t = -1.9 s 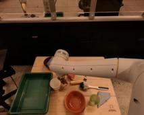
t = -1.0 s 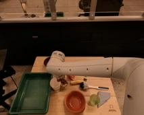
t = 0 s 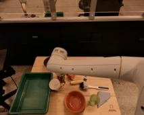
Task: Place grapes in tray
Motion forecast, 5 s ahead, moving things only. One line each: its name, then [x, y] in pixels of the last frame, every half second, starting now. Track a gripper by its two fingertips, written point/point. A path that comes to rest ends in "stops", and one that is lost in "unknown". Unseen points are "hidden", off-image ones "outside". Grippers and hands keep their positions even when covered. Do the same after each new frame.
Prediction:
bunch of red grapes: [61, 79] [60, 77] [59, 76] [58, 74] [57, 72] [56, 71] [56, 69] [54, 70] [52, 72] [51, 74] [49, 76]
robot's right gripper: [60, 74]/[59, 73] [63, 70]/[62, 69] [64, 66]/[63, 65] [64, 63]/[63, 62] [63, 62]/[62, 60] [63, 61]/[62, 59] [57, 63]/[56, 62] [54, 66]/[53, 65] [52, 69]/[51, 68] [49, 71]/[48, 70] [46, 74]/[46, 73]

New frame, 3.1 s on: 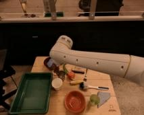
bunch of red grapes: [55, 69] [54, 71] [52, 73] [51, 75] [49, 77] [47, 79] [46, 80] [44, 82] [43, 84] [41, 86] [39, 88]
robot's right gripper: [57, 64]/[56, 62] [53, 67]/[52, 65] [52, 69]/[51, 68] [49, 72]/[48, 71] [46, 75]/[45, 74] [42, 78]/[41, 76] [38, 80]/[37, 79] [39, 81]/[38, 80] [39, 82]/[38, 81] [39, 82]/[38, 81] [40, 84]/[39, 81]

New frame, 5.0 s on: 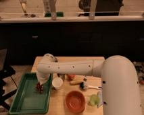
robot's right gripper: [40, 84]/[39, 81] [41, 84]/[39, 81] [42, 84]/[40, 81] [42, 84]/[40, 81] [42, 84]/[41, 82] [43, 84]/[41, 82] [43, 84]/[41, 82] stops

